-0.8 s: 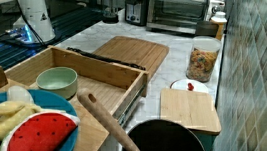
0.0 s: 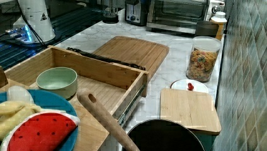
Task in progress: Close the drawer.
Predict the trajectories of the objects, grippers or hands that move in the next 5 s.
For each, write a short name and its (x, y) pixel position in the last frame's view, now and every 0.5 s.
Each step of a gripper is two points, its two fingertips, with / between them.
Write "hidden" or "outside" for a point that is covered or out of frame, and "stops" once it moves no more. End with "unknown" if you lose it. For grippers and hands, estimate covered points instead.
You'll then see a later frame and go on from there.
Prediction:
wooden drawer with black handle: (80, 83) (80, 83) (80, 83) (80, 83) (80, 83) (79, 84) (73, 89) (66, 95) (58, 102) (48, 110) (39, 118)
light green bowl: (57, 83) (57, 83) (57, 83) (57, 83) (57, 83) (56, 84) (48, 89) (40, 94) hidden hidden hidden
black robot gripper: outside outside (131, 37)/(132, 37) (134, 50)/(135, 49) (126, 57)/(128, 56) (117, 63)/(118, 62) (109, 68)/(111, 66) (102, 72)/(104, 70) (93, 79)/(95, 78) (84, 88)/(86, 86) (75, 96)/(78, 94)

